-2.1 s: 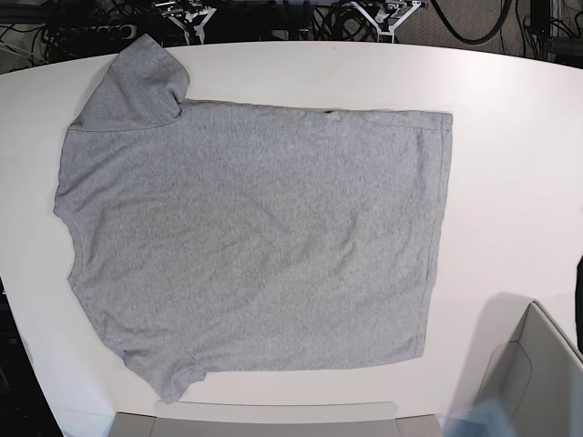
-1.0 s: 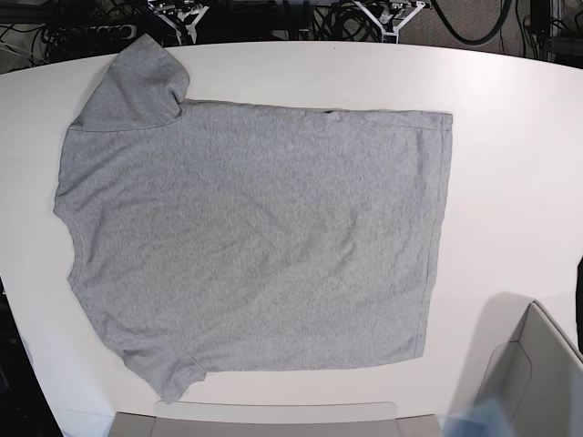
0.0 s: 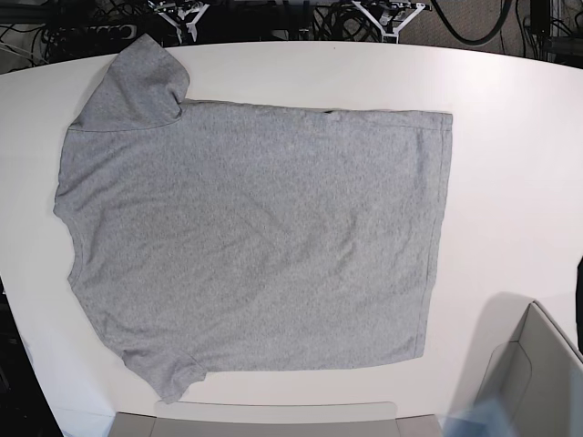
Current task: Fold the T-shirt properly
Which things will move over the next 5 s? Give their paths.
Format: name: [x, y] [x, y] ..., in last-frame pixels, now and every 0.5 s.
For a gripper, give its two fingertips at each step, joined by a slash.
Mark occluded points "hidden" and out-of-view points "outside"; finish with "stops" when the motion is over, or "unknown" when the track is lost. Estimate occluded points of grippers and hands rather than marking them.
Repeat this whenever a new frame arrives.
robot's left gripper: [378, 10]/[378, 10] outside outside outside outside [445, 7]/[444, 7] [461, 30]/[461, 30] [425, 80]/[424, 80] [398, 110]/[386, 103] [374, 103]/[364, 95] [375, 108]/[365, 100]
robot's right gripper: [191, 9]/[191, 9] [192, 3]/[192, 3] outside outside outside [119, 16]/[119, 16] [93, 62]/[93, 62] [92, 89]/[86, 88] [88, 110]/[78, 109] [94, 97]/[82, 92] [103, 91]/[92, 85]

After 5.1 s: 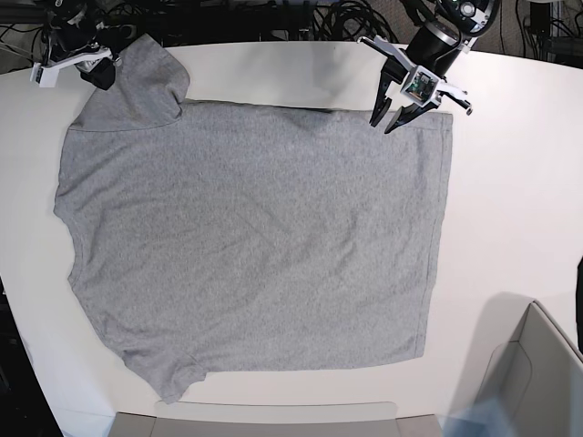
grey T-shirt: [242, 229] [242, 229] [242, 229] [242, 229] [242, 229] [242, 229] [250, 222] [261, 213] [268, 213] [270, 225] [270, 227]
robot's left gripper: [375, 108]/[365, 100] [379, 117]/[369, 109] [395, 116]/[385, 110] [473, 134]/[460, 134] [449, 122]/[439, 123] [424, 123]/[418, 123] [431, 115]/[429, 115] [479, 101]/[477, 101] [486, 146]/[484, 146] [473, 156]/[471, 156] [470, 172]/[469, 173]
robot's right gripper: [102, 88]/[92, 82] [105, 77]/[96, 70] [127, 85]/[117, 80] [127, 82]/[118, 77] [127, 82]/[117, 77] [126, 81]/[119, 77] [108, 83]/[107, 82] [66, 76]/[66, 76] [53, 129]/[52, 129] [73, 188]/[72, 187] [90, 225]/[89, 225]

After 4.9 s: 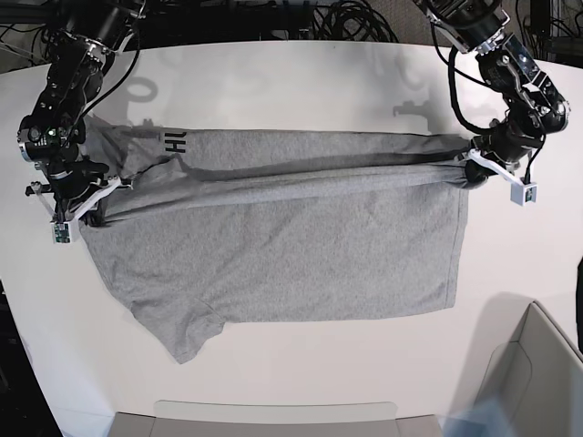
grey T-shirt: [270, 227] [269, 228] [269, 230] [269, 230] [274, 230] [280, 230] stops
robot's left gripper: [470, 169]/[469, 170] [461, 193]/[460, 193] [450, 197]/[449, 198] [454, 211]/[450, 211] [460, 210]/[457, 211] [485, 203]/[482, 204] [487, 222]/[478, 227] [514, 196]/[503, 198] [514, 170]/[503, 171] [514, 171]/[503, 172] [494, 168]/[484, 169]
robot's right gripper: [88, 217]/[88, 217] [100, 231]/[100, 231] [100, 232]/[100, 232] [103, 249]/[89, 247] [80, 281]/[66, 278] [57, 261]/[43, 257] [66, 244]/[53, 240] [68, 194]/[54, 191] [95, 122]/[79, 117] [102, 143]/[87, 137] [113, 154]/[98, 148]

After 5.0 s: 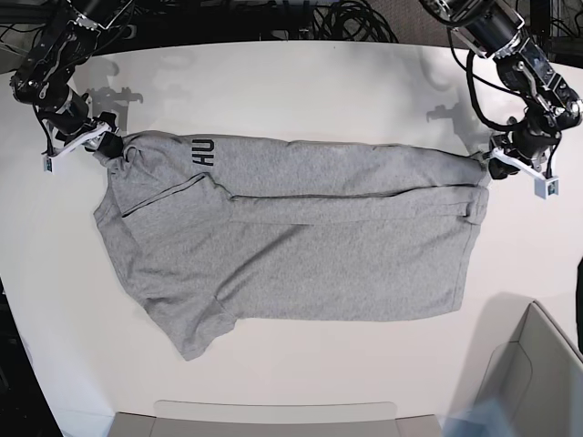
grey T-shirt: [281, 231] [281, 231] [281, 231] [279, 229] [269, 204] [265, 194] [264, 192] [264, 193] [251, 189] [242, 185] [242, 185]
robot's left gripper: [494, 168]/[484, 169] [476, 169]/[464, 170] [461, 175]/[460, 175] [461, 167]/[460, 167] [470, 131]/[469, 131] [468, 113]/[467, 112] [481, 111]/[477, 110] [507, 117]/[505, 116] [518, 120]/[516, 120] [524, 142]/[522, 142] [488, 154]/[485, 154]
robot's right gripper: [113, 154]/[98, 148] [107, 154]/[92, 149] [115, 168]/[111, 167] [105, 156]/[102, 155] [78, 132]/[76, 131] [70, 120]/[67, 120] [66, 130]/[55, 127] [62, 134]/[51, 132] [35, 145]/[22, 143] [40, 156]/[28, 154] [44, 150]/[32, 147]

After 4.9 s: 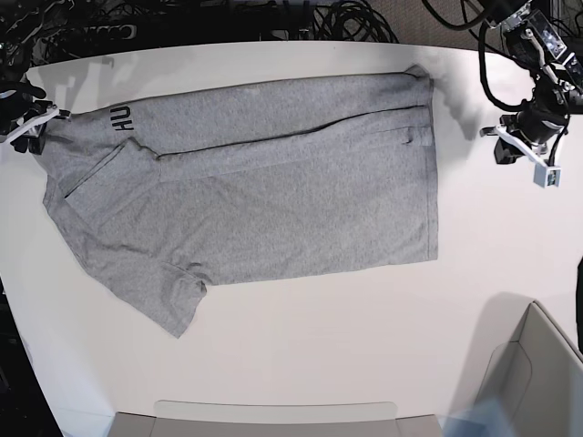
grey T-shirt: [242, 185] [242, 185] [242, 185] [242, 185] [255, 186] [277, 188] [317, 182] [317, 182] [317, 182] [317, 182] [320, 178]
robot's left gripper: [498, 151]/[495, 151] [452, 144]/[450, 143] [430, 119]/[428, 118] [396, 148]/[394, 147] [370, 129]/[368, 127] [441, 133]/[439, 132] [454, 149]/[452, 147] [453, 158]/[451, 157] [453, 158]/[450, 157] [448, 151]/[446, 150] [445, 151]/[443, 150]
robot's right gripper: [34, 149]/[22, 147] [54, 142]/[43, 139] [40, 143]/[30, 139] [13, 213]/outside [78, 240]/[64, 240] [97, 247]/[84, 248] [137, 276]/[124, 279] [190, 307]/[172, 315] [200, 293]/[183, 297] [197, 281]/[196, 281] [201, 245]/[200, 245]

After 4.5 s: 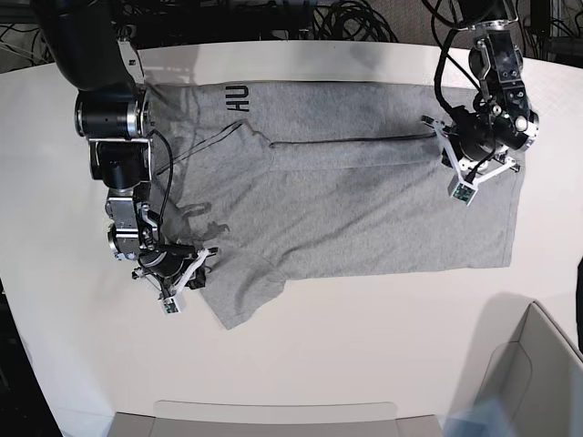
robot's left gripper: [448, 151]/[446, 150] [445, 151]/[443, 150] [443, 152]/[441, 150] [444, 153]/[441, 152] [443, 153]/[441, 151] [444, 153]/[441, 152] [452, 171]/[450, 170] [501, 248]/[496, 248] [488, 265]/[479, 269] [499, 259]/[488, 263] [491, 246]/[480, 248]
robot's right gripper: [197, 281]/[196, 281] [201, 245]/[200, 245] [215, 197]/[196, 206] [158, 250]/[140, 248] [169, 237]/[152, 234] [187, 239]/[175, 236] [185, 259]/[184, 259] [198, 280]/[197, 280] [206, 271]/[205, 271] [206, 265]/[205, 265] [202, 265]/[200, 265]

